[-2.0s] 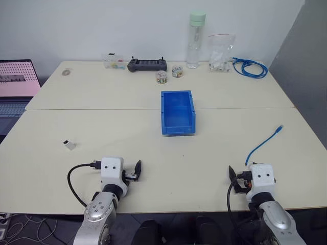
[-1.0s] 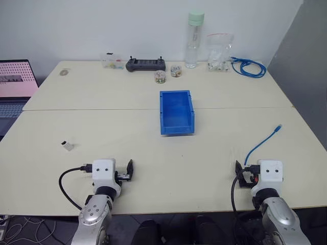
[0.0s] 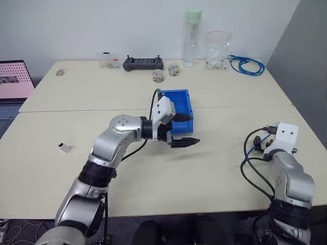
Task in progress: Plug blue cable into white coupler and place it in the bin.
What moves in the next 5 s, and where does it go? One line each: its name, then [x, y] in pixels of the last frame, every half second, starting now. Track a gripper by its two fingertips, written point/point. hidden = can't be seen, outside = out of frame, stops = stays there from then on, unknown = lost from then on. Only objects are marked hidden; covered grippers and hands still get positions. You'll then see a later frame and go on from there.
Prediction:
short blue network cable: [260, 142] [262, 143] [265, 147] [240, 150] [209, 152] [196, 160] stops
white coupler: [64, 148] [66, 146] [65, 147] [65, 146] [66, 144] [67, 144] stops
left gripper: [193, 118]/[200, 140] [193, 121]/[198, 144] [196, 122]/[199, 145] [170, 147]/[179, 167] [138, 177]/[153, 195] [119, 188]/[140, 200] [143, 151]/[154, 170] [155, 150]/[160, 166] [157, 162]/[159, 172] [159, 166]/[160, 168] [159, 168]/[160, 178]
right gripper: [258, 136]/[282, 139] [270, 131]/[280, 136] [271, 130]/[274, 131] [237, 139]/[238, 139] [193, 151]/[193, 149] [178, 163]/[178, 158] [192, 166]/[196, 147] [207, 172]/[214, 152] [214, 180]/[224, 162] stops

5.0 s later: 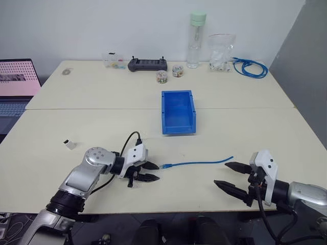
short blue network cable: [197, 163] [203, 161] [199, 160] [204, 162] [205, 162] [206, 160] [207, 140] [215, 142] [219, 140] [220, 138] [223, 134]
white coupler: [69, 144] [76, 142] [68, 146] [76, 143] [76, 142] [75, 142] [73, 142] [71, 142] [70, 143] stops
left gripper: [159, 168]/[160, 178] [166, 159]/[168, 174] [159, 154]/[160, 166] [168, 154]/[169, 167] [171, 157]/[172, 164] [172, 160]/[173, 163] [178, 155]/[179, 157] [183, 161]/[183, 163] [184, 165]/[184, 168] [182, 171]/[183, 174] [173, 180]/[176, 187]
right gripper: [214, 181]/[224, 164] [213, 181]/[223, 164] [212, 181]/[222, 164] [212, 182]/[223, 165] [212, 182]/[223, 165] [212, 181]/[223, 164] [199, 180]/[208, 169] [187, 166]/[193, 161] [183, 161]/[186, 157] [184, 160]/[186, 157] [188, 156]/[188, 154]

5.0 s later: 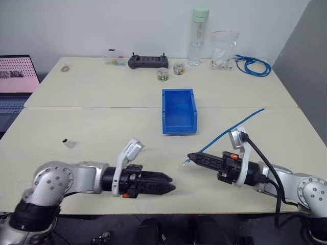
short blue network cable: [223, 134] [221, 122] [218, 116] [222, 113] [226, 114] [230, 115] [236, 109] [244, 93] [231, 118] [221, 135] [216, 137]
white coupler: [68, 143] [72, 140] [77, 137] hidden hidden hidden hidden [144, 128] [176, 156] [182, 162] [181, 162]
left gripper: [173, 180]/[176, 187] [106, 160]/[123, 163] [72, 150]/[89, 140] [72, 145]/[87, 137] [72, 144]/[85, 137] [70, 144]/[79, 138] [83, 137]/[90, 135] [142, 127]/[147, 132] [175, 154]/[177, 161] [181, 159]/[183, 167] [180, 159]/[182, 167]
right gripper: [188, 156]/[188, 154] [189, 147]/[190, 145] [187, 144]/[188, 142] [191, 140]/[192, 138] [194, 141]/[195, 139] [197, 142]/[198, 140] [200, 138]/[201, 136] [197, 126]/[199, 123] [186, 146]/[188, 142] [184, 160]/[185, 155] [182, 161]/[183, 157]

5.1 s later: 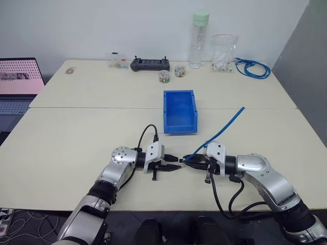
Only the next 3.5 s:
short blue network cable: [216, 136] [212, 137] [208, 138] [202, 136] [188, 129] [188, 129] [199, 117] [211, 70]
white coupler: [181, 162] [181, 162] [181, 162] [180, 163] [180, 164] [179, 164] [179, 155] [180, 116]
left gripper: [179, 159]/[182, 167] [179, 159]/[182, 167] [179, 160]/[181, 167] [178, 160]/[181, 168] [179, 161]/[181, 169] [177, 161]/[180, 170] [172, 157]/[178, 171] [149, 142]/[165, 157]
right gripper: [182, 161]/[183, 157] [180, 161]/[181, 156] [179, 160]/[180, 155] [178, 161]/[179, 155] [178, 161]/[178, 156] [176, 162]/[176, 156] [179, 150]/[179, 146] [182, 108]/[183, 105]

